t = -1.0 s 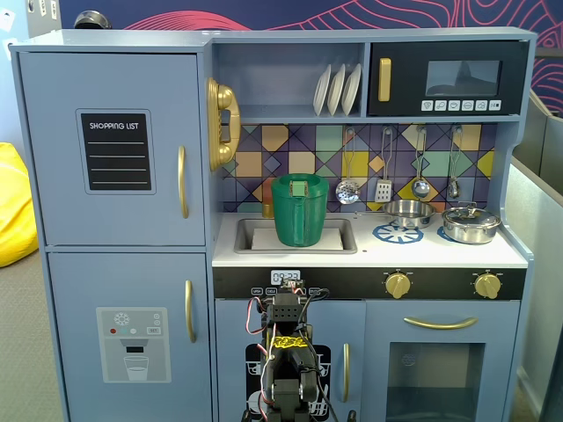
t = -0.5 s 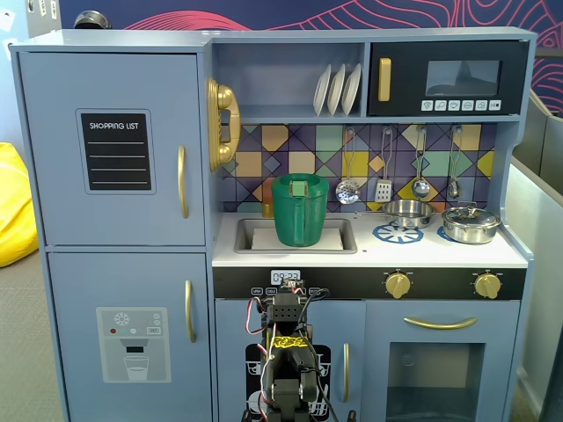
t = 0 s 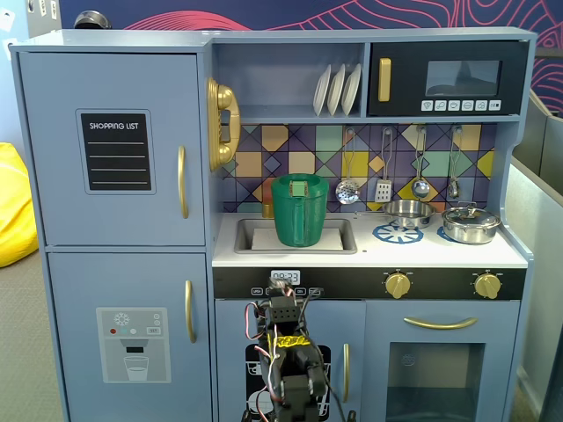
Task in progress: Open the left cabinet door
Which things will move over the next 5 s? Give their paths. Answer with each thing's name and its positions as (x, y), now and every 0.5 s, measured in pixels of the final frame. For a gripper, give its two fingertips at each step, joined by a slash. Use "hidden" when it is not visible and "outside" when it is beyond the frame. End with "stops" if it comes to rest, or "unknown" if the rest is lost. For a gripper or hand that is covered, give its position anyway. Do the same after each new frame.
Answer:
blue cabinet door with shopping list: (116, 150) (116, 150) (116, 150) (115, 152) (107, 157) (104, 158) (104, 157) (95, 160) (77, 164) stops
gripper: (286, 364)/(281, 364) (220, 250)/(211, 252) (201, 200)/(190, 203) (175, 186)/(165, 190) (139, 200)/(130, 207) (182, 221)/(172, 227) (208, 222)/(198, 225) (166, 225)/(157, 231) (151, 231)/(144, 238) (264, 299)/(260, 300) (292, 373)/(292, 373)

